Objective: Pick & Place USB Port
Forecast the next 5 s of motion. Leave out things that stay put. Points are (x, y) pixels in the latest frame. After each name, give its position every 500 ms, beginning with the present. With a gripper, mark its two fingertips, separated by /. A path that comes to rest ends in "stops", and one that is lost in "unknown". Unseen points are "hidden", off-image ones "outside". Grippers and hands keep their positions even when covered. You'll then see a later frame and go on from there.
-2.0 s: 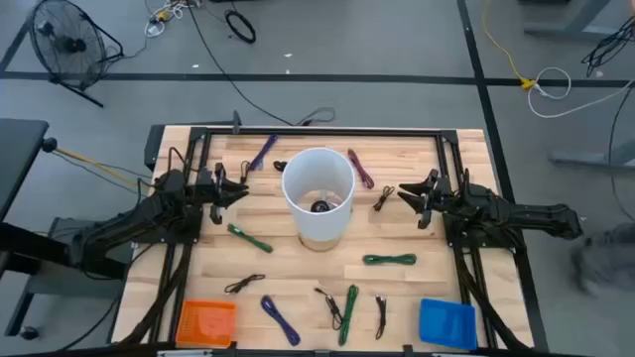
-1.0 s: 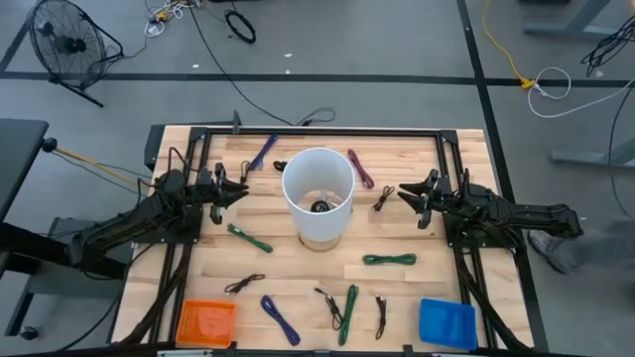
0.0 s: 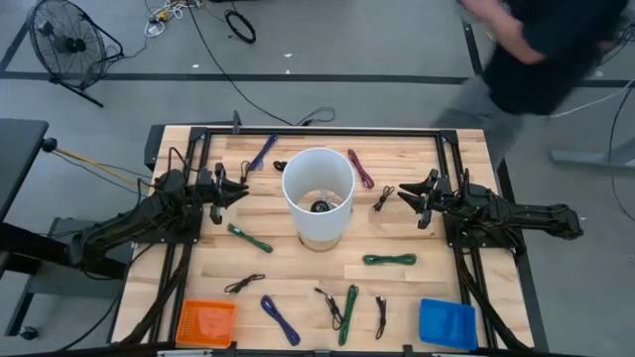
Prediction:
robot's left gripper: (249, 188)/(249, 193) (249, 188)/(249, 193) (249, 185)/(249, 190) (249, 185)/(249, 190) (248, 179)/(249, 184) (246, 173)/(247, 177) stops
robot's right gripper: (397, 192)/(399, 186) (397, 192)/(399, 185) (397, 192)/(399, 186) (398, 191)/(399, 185) (410, 170)/(413, 164) (395, 166)/(400, 162) (369, 162)/(379, 154) (355, 169)/(368, 158) (356, 175)/(368, 165) (359, 183)/(370, 174) (367, 178)/(368, 178)

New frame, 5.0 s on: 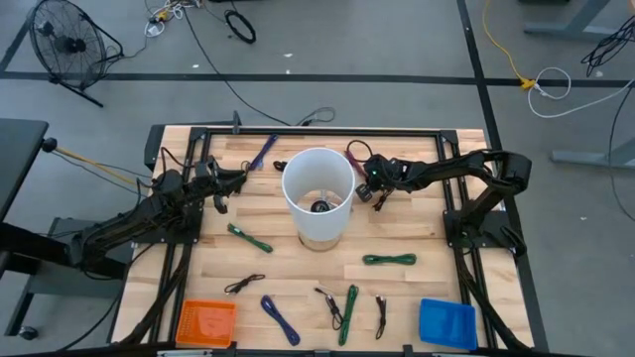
maroon cable bundle: (361, 170) (374, 169) (410, 226) (439, 277) (461, 310) (462, 322) (458, 326) (463, 329) (470, 332) (459, 331) (456, 331)
robot's right gripper: (367, 178)/(368, 178) (381, 179)/(381, 179) (422, 233)/(422, 233) (453, 287)/(453, 287) (475, 316)/(476, 316) (476, 330)/(476, 329) (471, 334)/(471, 333) (471, 333)/(474, 330) (464, 328)/(472, 322) (454, 319)/(461, 312) (416, 278)/(423, 271)

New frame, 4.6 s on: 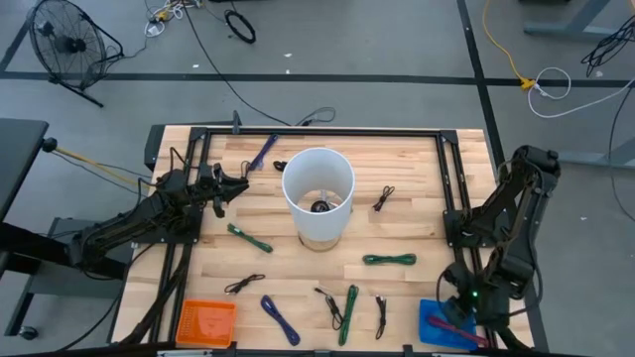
green cable bundle: (390, 259) (390, 259) (390, 259) (390, 260) (394, 266) (416, 279) (434, 298) (451, 317) (469, 336) (464, 336) (458, 333)
robot's right gripper: (449, 312)/(457, 306) (409, 272)/(416, 264) (384, 265)/(390, 253) (383, 261)/(389, 246) (388, 260)/(388, 259) (407, 276)/(407, 276) (435, 318)/(435, 318) (464, 330)/(464, 329) (457, 327)/(457, 327) (453, 328)/(453, 327) (448, 329)/(449, 327)

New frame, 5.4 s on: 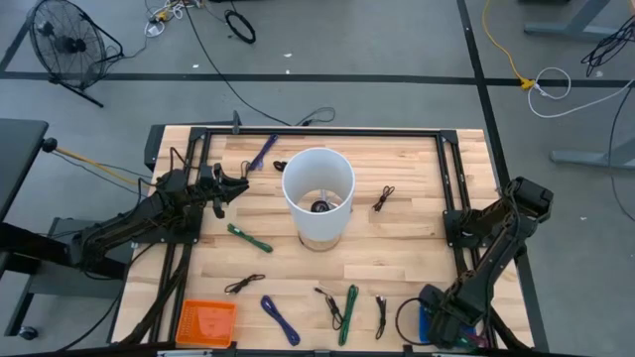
robot's left gripper: (249, 183)/(249, 187) (249, 183)/(249, 187) (249, 183)/(249, 187) (249, 183)/(249, 187) (249, 182)/(249, 186) (249, 182)/(249, 186) (249, 182)/(249, 186) (249, 182)/(249, 186) (249, 182)/(249, 186) (249, 183)/(249, 187) (241, 204)/(238, 208)
robot's right gripper: (444, 327)/(450, 318) (427, 334)/(433, 323) (400, 305)/(404, 296) (390, 233)/(395, 226) (398, 216)/(404, 212) (388, 206)/(395, 204) (376, 198)/(386, 199) (374, 199)/(387, 201) (375, 201)/(385, 202) (378, 202)/(379, 202) (375, 211)/(375, 211)

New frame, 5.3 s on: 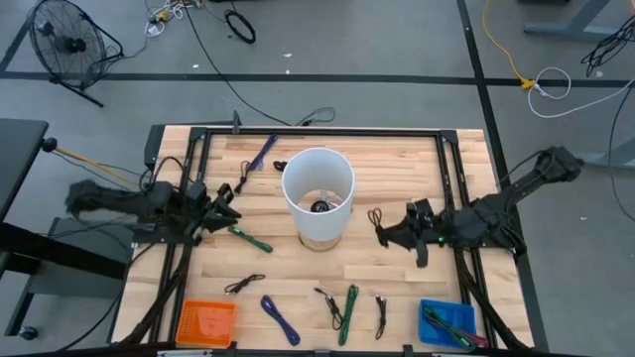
black USB cable: (378, 226) (366, 264) (353, 293) (335, 292) (325, 291) (324, 291) (323, 290) (322, 287) (321, 285) (321, 286) (313, 292)
robot's left gripper: (243, 218)/(240, 223) (278, 265)/(276, 272) (304, 289)/(301, 296) (306, 284)/(304, 291) (308, 280)/(306, 288) (315, 274)/(311, 290) (322, 276)/(317, 292) (325, 275)/(320, 291) (324, 279)/(320, 291) (323, 284)/(323, 286) (316, 291)/(315, 293)
robot's right gripper: (378, 235)/(378, 235) (375, 272)/(375, 272) (352, 299)/(352, 299) (331, 291)/(331, 291) (326, 295)/(326, 295) (326, 294)/(326, 294) (325, 292)/(325, 292) (324, 289)/(324, 289) (323, 287)/(323, 287) (323, 288)/(323, 287) (325, 298)/(324, 290)

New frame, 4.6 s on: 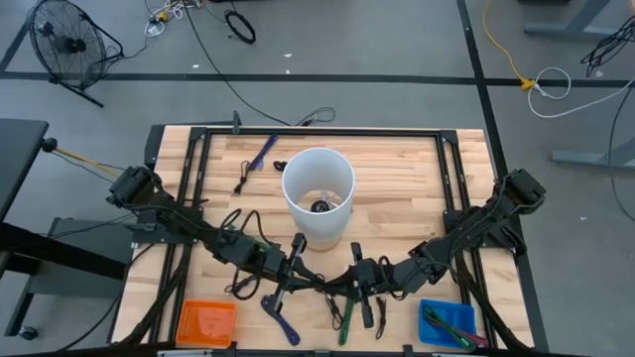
black USB cable: (321, 286) (311, 294) (256, 316) (228, 318) (211, 318) (214, 318) (219, 319) stops
robot's left gripper: (323, 285)/(322, 286) (310, 297)/(309, 299) (260, 317)/(260, 318) (219, 324)/(219, 325) (206, 321)/(206, 322) (208, 317)/(208, 322) (208, 314)/(208, 324) (221, 301)/(222, 308) (239, 272)/(241, 278) (243, 274)/(245, 280) (245, 275)/(248, 283)

